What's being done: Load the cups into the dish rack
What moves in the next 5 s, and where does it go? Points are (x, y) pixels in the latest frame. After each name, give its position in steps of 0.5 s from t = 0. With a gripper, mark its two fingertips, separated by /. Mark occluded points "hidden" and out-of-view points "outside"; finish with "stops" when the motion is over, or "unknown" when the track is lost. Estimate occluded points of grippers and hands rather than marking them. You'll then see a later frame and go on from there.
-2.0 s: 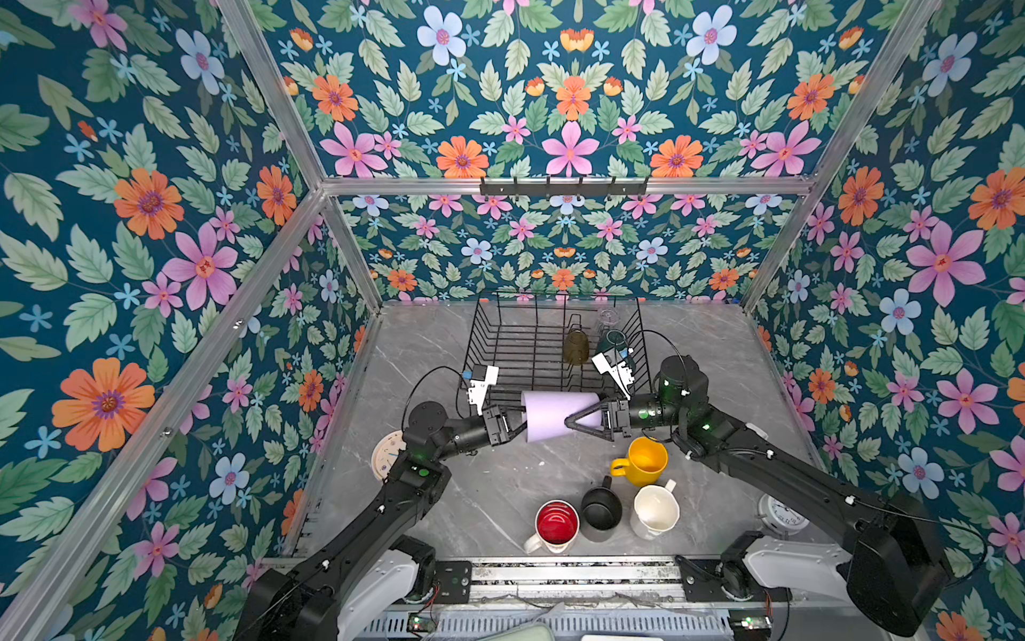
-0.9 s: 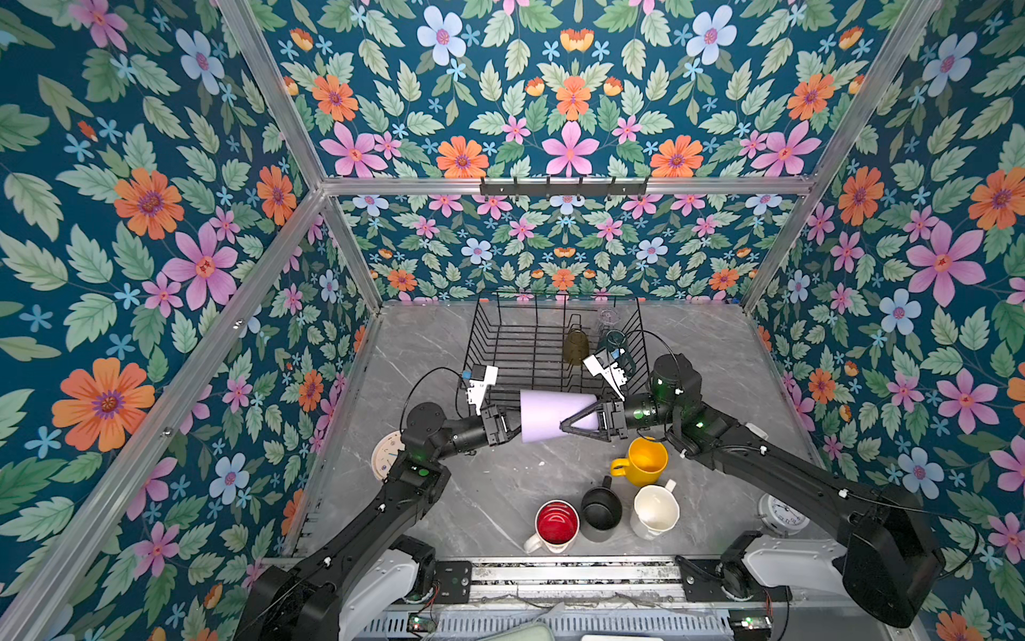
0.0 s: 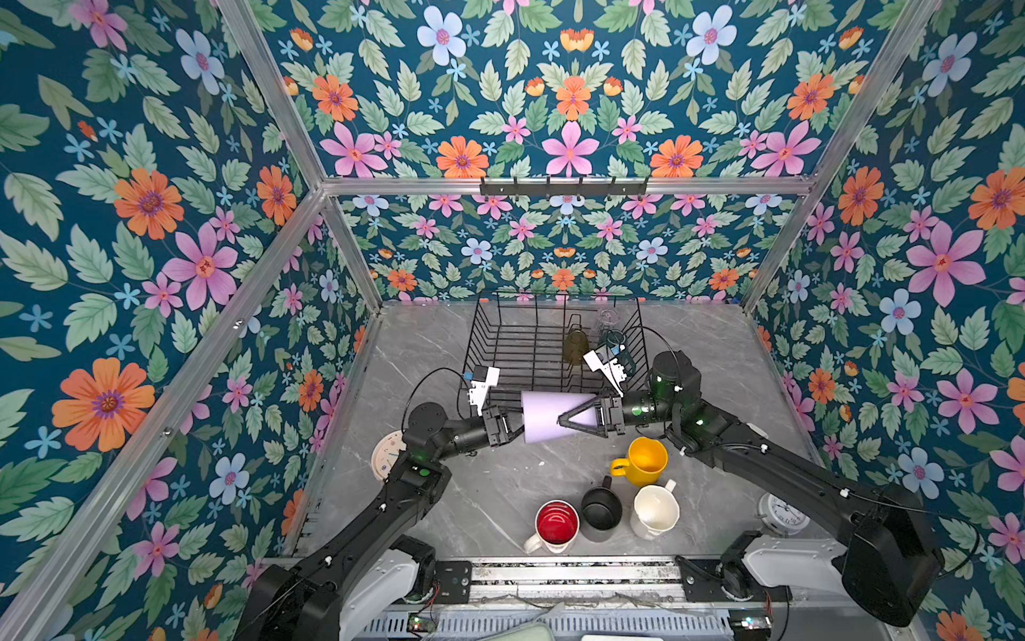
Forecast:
lavender plastic cup: (559, 415) (558, 415) (561, 411) (577, 395) (598, 369) (601, 354) (591, 354) (581, 360) (576, 365) stops
robot's left gripper: (540, 412)/(540, 412) (540, 412)/(540, 412) (538, 413)/(541, 411) (530, 410)/(540, 407) (466, 405)/(495, 395) (445, 414)/(477, 400) (441, 417)/(474, 402) (437, 418)/(471, 403) stops
robot's right gripper: (560, 418)/(561, 411) (560, 419)/(561, 413) (559, 415)/(562, 410) (582, 398)/(588, 395) (604, 373)/(621, 370) (606, 358)/(631, 354) (589, 356)/(614, 348) (580, 362)/(604, 353) (573, 367)/(596, 356) (571, 374)/(593, 362) (568, 374)/(595, 360)

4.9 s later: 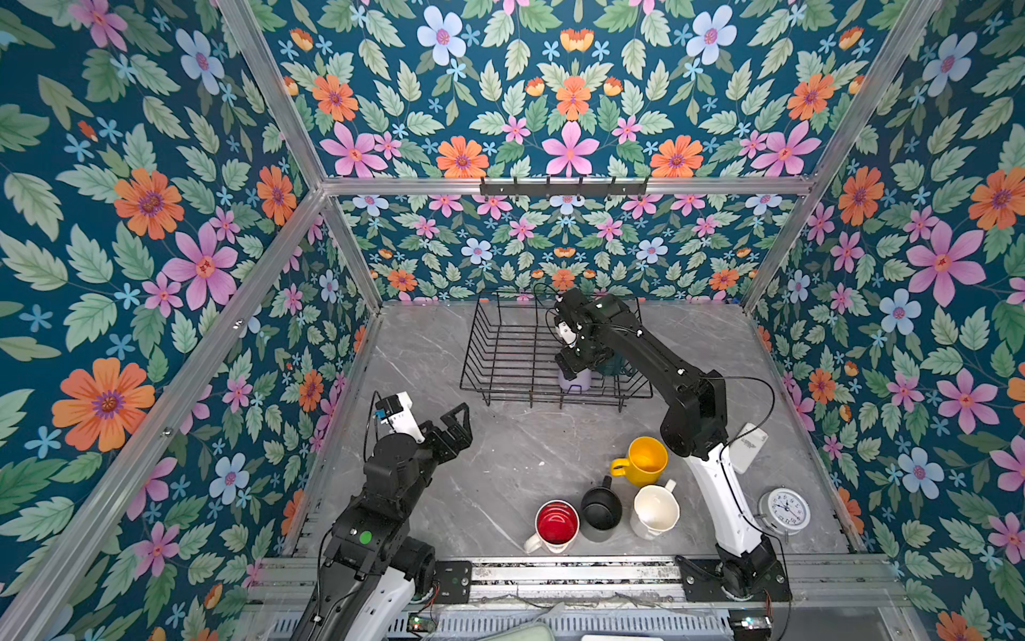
yellow mug: (644, 462) (644, 462) (644, 462) (644, 462) (644, 462) (644, 462) (644, 458) (644, 447) (625, 433) (596, 409) (581, 395)
robot's left gripper: (433, 422)/(467, 407) (431, 422)/(465, 406) (431, 420)/(466, 404) (433, 419)/(466, 403) (436, 417)/(469, 402) (436, 416)/(469, 400) (437, 416)/(470, 400) (440, 413)/(472, 399) (465, 394)/(494, 400) (506, 393)/(526, 418) (517, 391)/(535, 421)
robot's right gripper: (568, 376)/(595, 362) (576, 362)/(606, 350) (636, 413)/(667, 408) (655, 453)/(678, 454) (653, 462)/(671, 463) (652, 460)/(664, 461) (658, 459)/(661, 460) (663, 451)/(666, 451) (646, 437)/(649, 438) (608, 416)/(610, 417) (591, 396)/(591, 398)

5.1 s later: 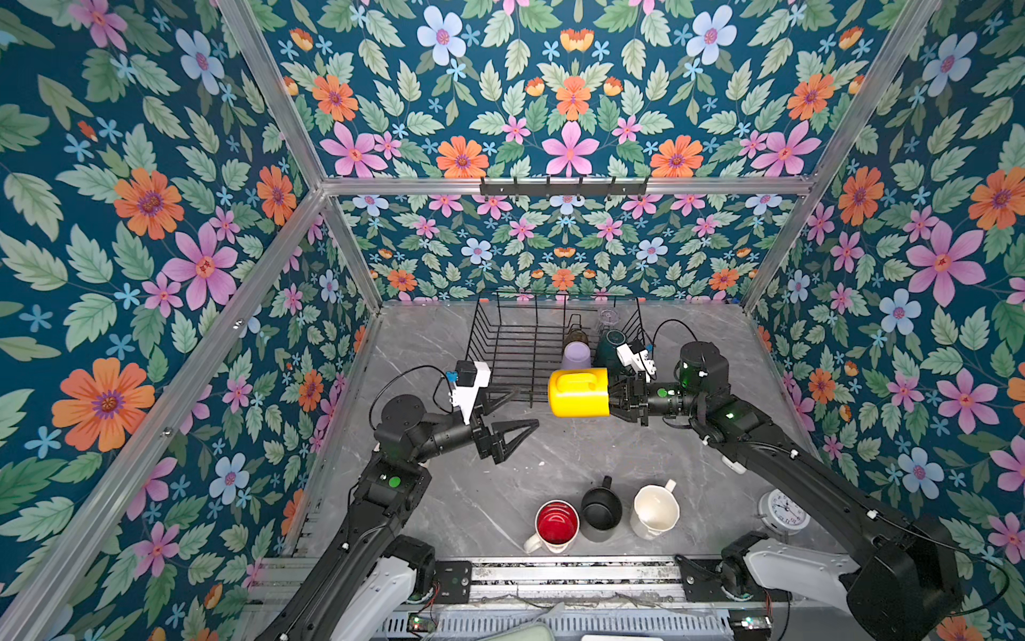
yellow mug: (578, 393) (569, 397) (558, 401) (550, 405) (543, 408) (530, 411) (524, 413) stops
robot's right gripper: (589, 398)/(590, 400) (576, 400)/(577, 402) (560, 406)/(560, 408) (560, 411)/(560, 413) (552, 417)/(552, 419) (537, 418)/(537, 419) (530, 421)/(530, 423) stops

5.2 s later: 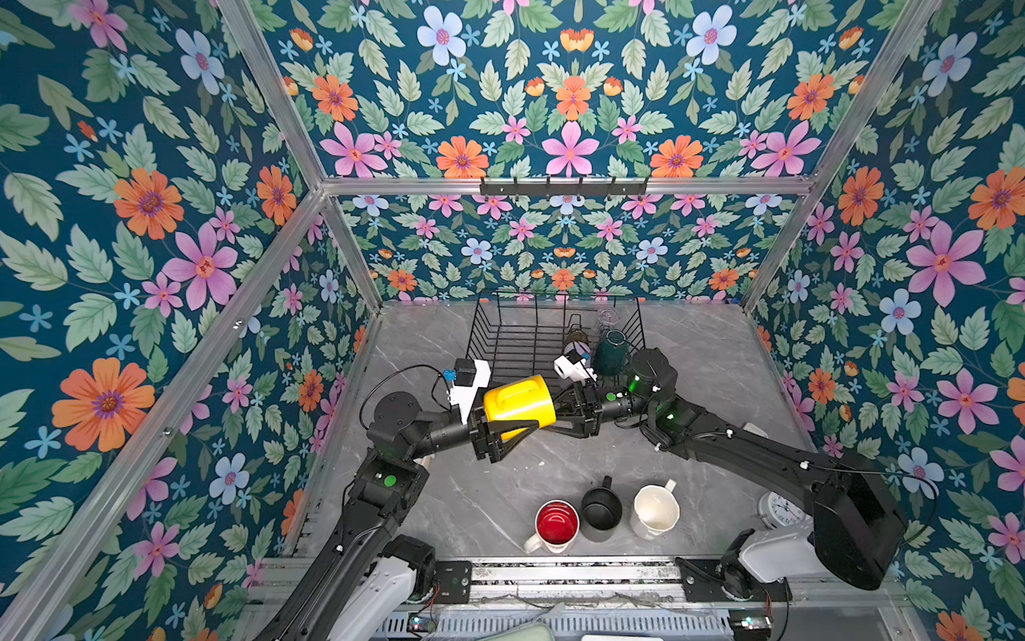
yellow mug: (519, 407) (517, 360) (516, 329) stops
robot's left gripper: (524, 389)/(537, 420) (510, 352)/(536, 366) (499, 333)/(530, 338) (496, 322)/(527, 327) (495, 322)/(523, 328) (493, 332)/(520, 338) (492, 333)/(519, 338) (491, 330)/(522, 335) (490, 320)/(524, 324) (471, 306)/(511, 307) (437, 349)/(479, 343)
robot's right gripper: (538, 411)/(539, 423) (607, 383)/(617, 394) (653, 388)/(677, 398) (653, 405)/(676, 414) (660, 423)/(684, 431) (659, 429)/(681, 438) (657, 429)/(679, 439) (656, 429)/(678, 439) (656, 428)/(679, 438) (663, 412)/(680, 420) (653, 383)/(667, 387)

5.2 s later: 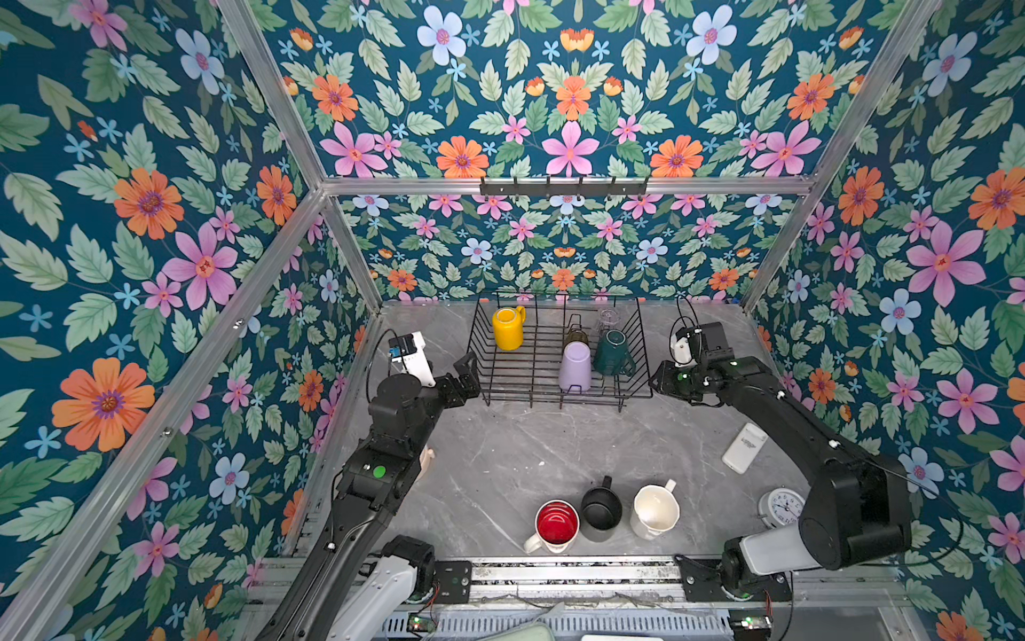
lavender plastic cup: (575, 367) (580, 373) (585, 380) stops
cream white mug: (655, 511) (655, 511) (655, 511) (655, 511) (655, 511) (655, 511) (655, 511) (655, 511) (655, 511) (654, 506) (658, 489)
dark green mug: (612, 353) (617, 358) (621, 364) stops
robot's right gripper: (650, 383)/(662, 386) (647, 387)/(650, 387) (654, 393)/(656, 394) (663, 409)/(666, 409) (662, 403)/(668, 404) (671, 404)/(691, 408) (669, 467)/(690, 469) (667, 497)/(687, 498) (663, 510)/(680, 512) (663, 509)/(671, 510) (675, 495)/(680, 496)

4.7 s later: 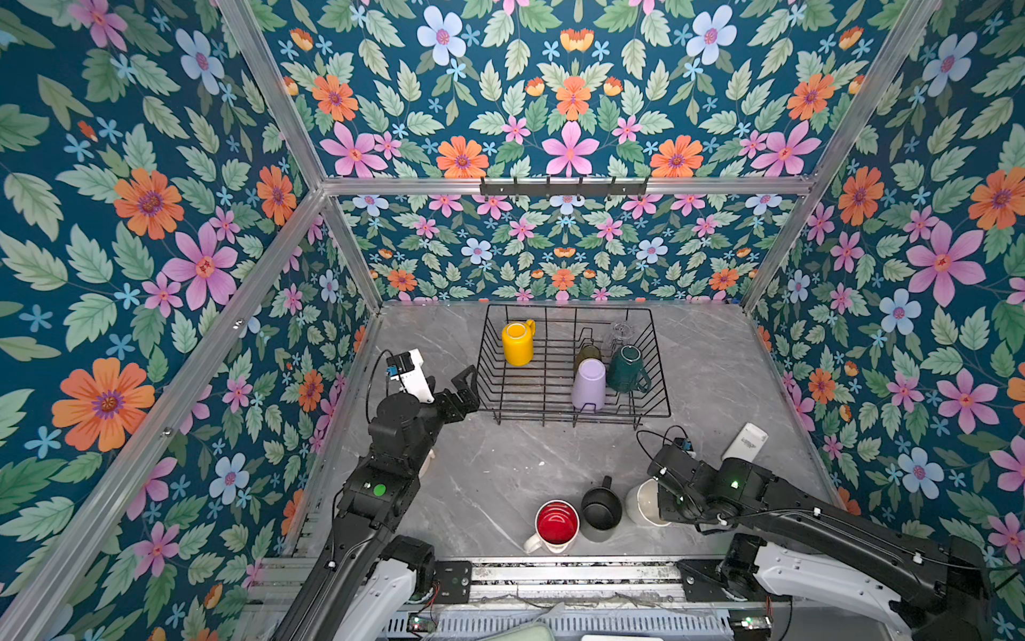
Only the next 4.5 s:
cream white mug: (653, 503) (658, 475) (631, 435) (602, 413) (583, 405) (580, 427) (576, 430) (566, 421) (553, 417) (549, 418)
robot's left gripper: (434, 378)/(473, 368) (437, 378)/(476, 369) (473, 370)/(506, 379) (510, 379)/(527, 406) (516, 386)/(529, 416) (518, 388)/(529, 419) (520, 389)/(530, 420) (527, 398)/(531, 430) (531, 404)/(529, 436) (531, 406)/(528, 438)
robot's right gripper: (667, 507)/(671, 508) (681, 479)/(685, 480) (647, 435)/(650, 436) (605, 402)/(607, 402) (594, 396)/(595, 393) (586, 419)/(587, 415) (590, 423)/(591, 418) (574, 402)/(576, 397) (559, 401)/(560, 397) (554, 403)/(555, 398)

